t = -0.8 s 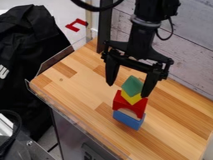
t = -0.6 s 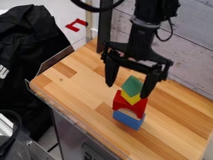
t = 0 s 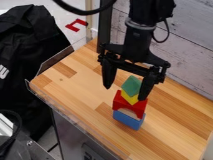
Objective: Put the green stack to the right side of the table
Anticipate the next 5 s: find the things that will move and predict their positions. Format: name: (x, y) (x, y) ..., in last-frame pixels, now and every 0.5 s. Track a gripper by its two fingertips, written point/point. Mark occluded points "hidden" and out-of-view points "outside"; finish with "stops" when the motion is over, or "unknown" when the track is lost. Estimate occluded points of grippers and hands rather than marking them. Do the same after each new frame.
green triangular block: (132, 86) (132, 86) (132, 86) (132, 86) (132, 86) (134, 85) (135, 84) (152, 73) (174, 92) (195, 120) (186, 122)
black robot gripper: (107, 88)/(141, 100) (105, 84)/(135, 99) (109, 80)/(136, 97) (113, 80)/(137, 97) (115, 81)/(138, 97) (118, 82)/(139, 95) (122, 82)/(139, 93) (140, 72)/(158, 84) (163, 91)/(182, 103) (184, 120)/(204, 130) (176, 121)/(195, 130)

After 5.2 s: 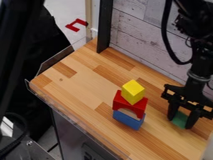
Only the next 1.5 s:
black robot gripper: (170, 119)/(188, 128) (167, 118)/(186, 127) (166, 105)/(192, 117) (166, 91)/(197, 106)

